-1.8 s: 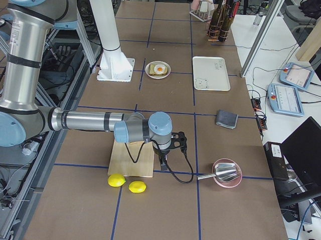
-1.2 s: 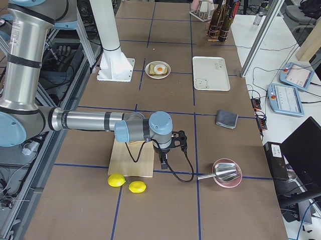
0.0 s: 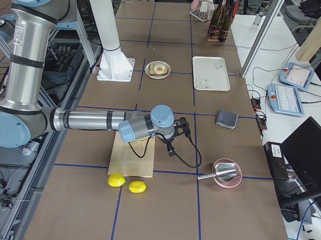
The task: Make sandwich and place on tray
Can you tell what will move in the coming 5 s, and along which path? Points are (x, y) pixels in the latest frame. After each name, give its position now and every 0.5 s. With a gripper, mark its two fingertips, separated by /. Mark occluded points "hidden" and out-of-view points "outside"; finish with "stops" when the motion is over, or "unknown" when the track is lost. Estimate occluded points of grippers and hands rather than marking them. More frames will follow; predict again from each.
robot's right gripper: (166, 136)/(171, 151) (161, 126)/(166, 141) (152, 128)/(154, 142) (147, 132)/(148, 142) (145, 134)/(147, 143) (145, 135)/(146, 142) (145, 136)/(145, 142) (145, 138)/(145, 138) (144, 131)/(144, 132) (148, 114)/(148, 115) (164, 92)/(164, 93)

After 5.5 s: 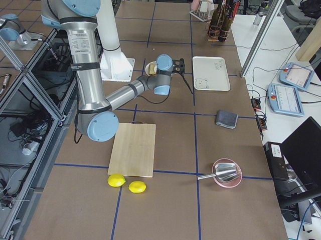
robot's left gripper: outside outside outside outside outside outside outside outside outside outside outside/(181, 2)
robot's right gripper: (170, 72)/(170, 73) (163, 66)/(163, 66) (160, 65)/(161, 65) (160, 66)/(161, 66) (160, 69)/(160, 70) (162, 69)/(162, 74) (167, 66)/(167, 76) (176, 75)/(178, 85) (182, 96)/(187, 106) (173, 130)/(180, 143) (152, 155)/(156, 171)

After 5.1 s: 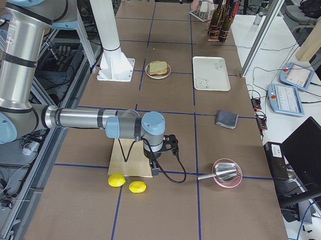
top bread slice: (159, 67) (159, 67) (159, 67) (159, 67) (159, 67) (159, 67) (158, 67) (158, 67) (160, 66) (169, 66) (185, 66)
round white plate: (158, 70) (158, 70) (158, 70) (158, 70) (158, 70) (158, 70) (158, 70) (158, 70) (159, 70) (168, 69) (185, 69)
bread slice with fried egg: (158, 70) (158, 70) (158, 70) (158, 70) (158, 70) (158, 70) (158, 70) (158, 70) (159, 70) (168, 69) (185, 69)
robot's left gripper: (185, 1)/(181, 5) (189, 14)/(185, 17) (188, 23)/(183, 25) (175, 40)/(172, 41) (166, 50)/(166, 52) (160, 58)/(161, 60) (159, 62)/(159, 64) (157, 64)/(157, 65) (157, 64)/(157, 64) (166, 59)/(166, 59) (187, 57)/(187, 57)
robot's right gripper: (151, 156)/(154, 173) (149, 158)/(152, 175) (150, 158)/(152, 176) (149, 159)/(151, 177) (149, 160)/(151, 177) (148, 160)/(150, 178) (148, 160)/(150, 178) (148, 161)/(150, 178) (148, 162)/(149, 179) (147, 163)/(148, 181) (146, 164)/(148, 182)

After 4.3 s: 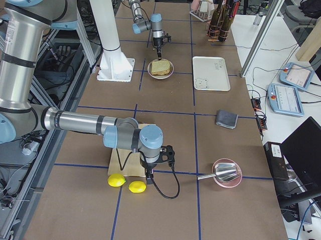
top bread slice: (161, 66) (178, 66) (194, 66) (211, 66) (212, 67) (212, 69) stops
round white plate: (160, 69) (177, 69) (194, 68) (211, 68) (212, 70) stops
bread slice with fried egg: (160, 70) (177, 69) (194, 69) (211, 69) (212, 70) stops
robot's left gripper: (160, 62)/(160, 63) (176, 57)/(176, 57) (199, 58)/(199, 58) (210, 59)/(210, 59) (211, 59)/(211, 61) (211, 50)/(210, 54) (200, 34)/(197, 39) (191, 16)/(188, 20) (183, 3)/(181, 7) outside/(174, 1) outside
robot's right gripper: (147, 162)/(149, 180) (146, 164)/(148, 181) (146, 164)/(148, 182) (146, 164)/(147, 182) (145, 165)/(146, 183) (145, 165)/(146, 183) (146, 164)/(148, 182) (151, 161)/(153, 179) (156, 153)/(159, 170) (157, 148)/(161, 164) (157, 147)/(161, 164)

